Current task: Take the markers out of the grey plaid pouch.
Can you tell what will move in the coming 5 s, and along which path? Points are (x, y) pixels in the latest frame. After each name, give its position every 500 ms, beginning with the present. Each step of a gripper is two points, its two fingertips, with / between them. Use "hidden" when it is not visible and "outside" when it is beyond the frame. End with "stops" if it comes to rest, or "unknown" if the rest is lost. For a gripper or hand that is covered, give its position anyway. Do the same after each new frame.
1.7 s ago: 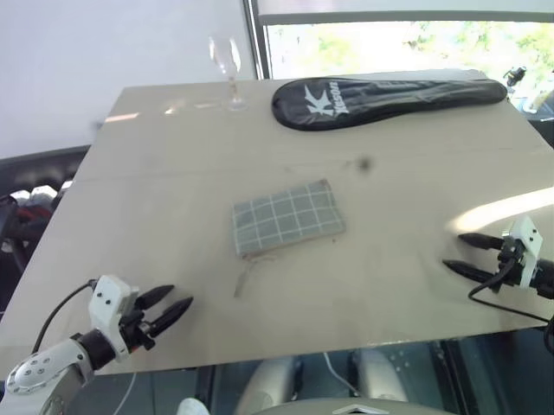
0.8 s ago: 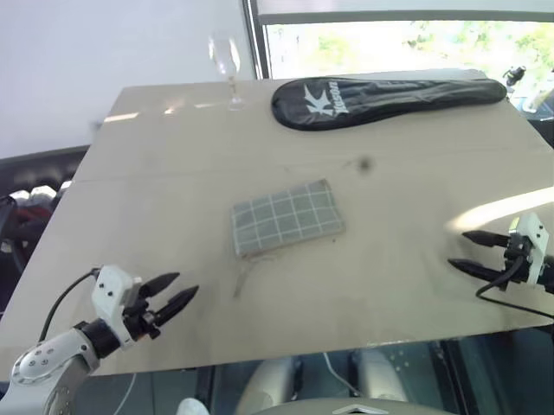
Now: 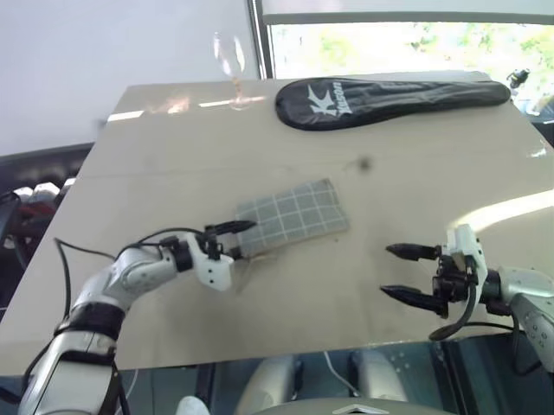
grey plaid pouch: (291, 218) (301, 213) (321, 214) (329, 217) (334, 218) (333, 218) (333, 219) (328, 212) (325, 208) (331, 209) (340, 213)
left gripper: (257, 223)/(252, 249) (272, 220)/(267, 235) (293, 220)/(288, 227) (300, 225)/(296, 231) (304, 226)/(299, 231) (301, 222)/(297, 227) (299, 219)/(295, 224) (297, 212)/(293, 218) (299, 208)/(295, 214) (305, 206)/(300, 213) (306, 217)/(306, 223)
right gripper: (385, 248)/(379, 288) (350, 244)/(338, 284) (313, 241)/(299, 280) (310, 244)/(294, 281) (322, 245)/(307, 276) (357, 245)/(349, 263) (392, 245)/(390, 251) (415, 229)/(407, 240) (393, 217)/(385, 228) (356, 217)/(355, 220) (360, 211)/(364, 233)

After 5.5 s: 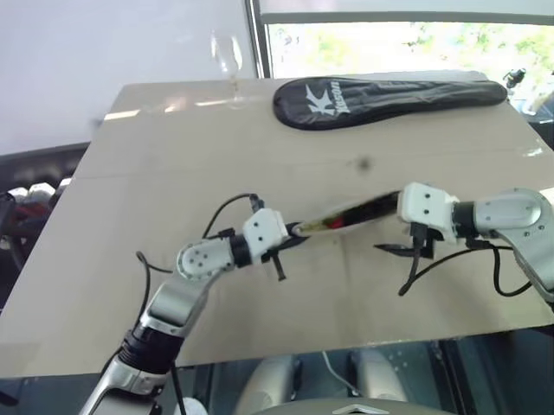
grey plaid pouch: (350, 216) (353, 220) (351, 227) (352, 230) (354, 234) (353, 235) (351, 231) (349, 228) (349, 230) (348, 228) (344, 222)
black marker with red cap: (360, 214) hidden hidden (365, 231) (368, 235) hidden hidden hidden hidden hidden hidden
left gripper: (307, 227)/(312, 234) (315, 230)/(320, 235) (317, 231)/(321, 236) (316, 236)/(320, 242) (319, 245)/(323, 251) (322, 250)/(325, 256) (320, 243)/(323, 249) (318, 234)/(320, 240) (318, 237)/(320, 243) (317, 236)/(319, 242) (313, 227)/(316, 239)
right gripper: (364, 206)/(373, 246) (357, 202)/(354, 244) (356, 220)/(356, 227) (348, 227)/(351, 234) (348, 229)/(350, 240) (343, 230)/(345, 242) (338, 226)/(340, 240) (339, 224)/(342, 241) (341, 226)/(345, 244) (340, 225)/(343, 243) (337, 224)/(338, 239)

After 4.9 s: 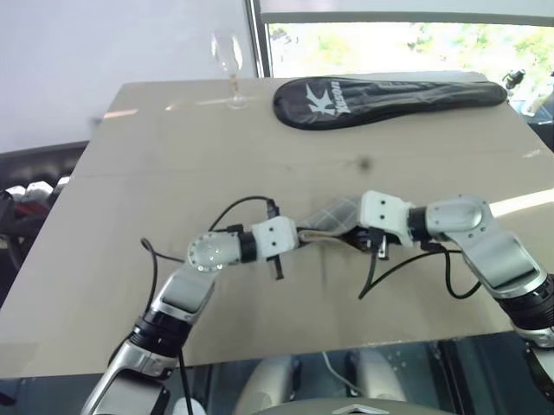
grey plaid pouch: (345, 222) (340, 223) (342, 222) (338, 215) (335, 209) (337, 210) (340, 213) (343, 216) (347, 222) (351, 228) (350, 229)
black marker with red cap: hidden (351, 234) (350, 236) (363, 229) (424, 212) (447, 240) (444, 246) (439, 242) stops
left gripper: (315, 231)/(317, 237) (307, 218)/(311, 243) (306, 227)/(307, 232) (302, 222)/(303, 227) (288, 216)/(290, 221) (286, 218)/(289, 223) (293, 221)/(296, 227) (306, 233)/(309, 240) (313, 240)/(315, 246) (319, 246)/(321, 252) (321, 248)/(323, 252)
right gripper: (338, 223)/(339, 239) (333, 228)/(334, 239) (333, 230)/(334, 240) (351, 221)/(351, 233) (414, 192)/(410, 207) (420, 199)/(409, 219) (352, 206)/(351, 215) (339, 214)/(342, 229) (340, 221)/(345, 235) (340, 228)/(349, 240) (341, 230)/(350, 243)

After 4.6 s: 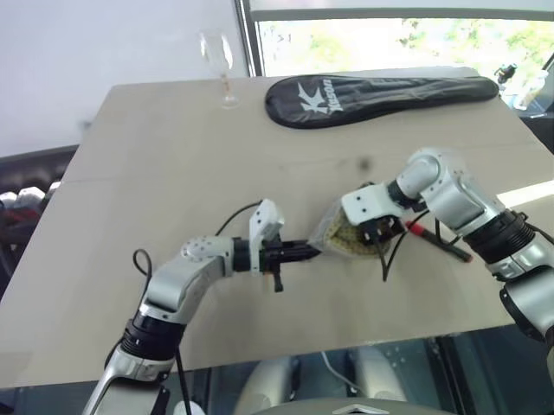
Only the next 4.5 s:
grey plaid pouch: (351, 228) (350, 229) (350, 230) (348, 232) (337, 224) (324, 210) (296, 189) (252, 184) (205, 184) (175, 192)
green highlighter marker: hidden hidden (360, 234) (363, 233) (355, 230) (343, 184) (423, 185) (444, 193) (444, 201) (443, 205)
left gripper: (319, 246)/(321, 252) (322, 248)/(323, 253) (323, 251)/(325, 254) (319, 255)/(321, 259) (307, 239)/(309, 246) (294, 228)/(297, 232) (255, 206)/(258, 210) (205, 196)/(215, 208) (153, 190)/(173, 211) (113, 195)/(144, 227)
right gripper: (339, 228)/(348, 240) (341, 231)/(351, 243) (341, 234)/(351, 245) (344, 230)/(351, 242) (347, 220)/(352, 236) (342, 173)/(343, 193) (423, 180)/(421, 193) (449, 188)/(443, 203) (456, 193)/(445, 211) (460, 195)/(442, 219)

